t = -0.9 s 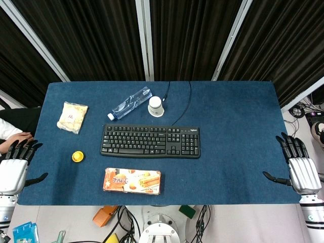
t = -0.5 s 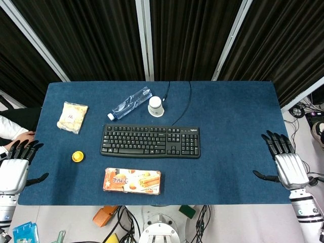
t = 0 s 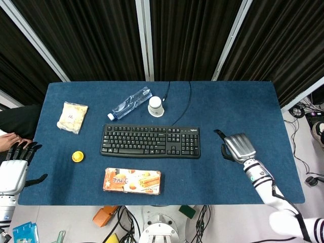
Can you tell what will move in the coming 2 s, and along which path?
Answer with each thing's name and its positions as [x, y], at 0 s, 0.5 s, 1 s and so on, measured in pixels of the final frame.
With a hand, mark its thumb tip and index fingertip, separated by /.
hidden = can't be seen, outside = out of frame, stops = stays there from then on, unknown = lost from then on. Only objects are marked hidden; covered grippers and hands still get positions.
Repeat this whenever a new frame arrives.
right robot hand: [223, 145]/[214, 131] [204, 143]/[195, 131] [202, 145]/[195, 134] [216, 137]/[208, 121] [261, 155]/[276, 120]
human hand: [15, 133]/[20, 139] [15, 130]/[21, 135] [26, 131]/[30, 135] [25, 134]/[30, 137] [12, 132]/[16, 135]

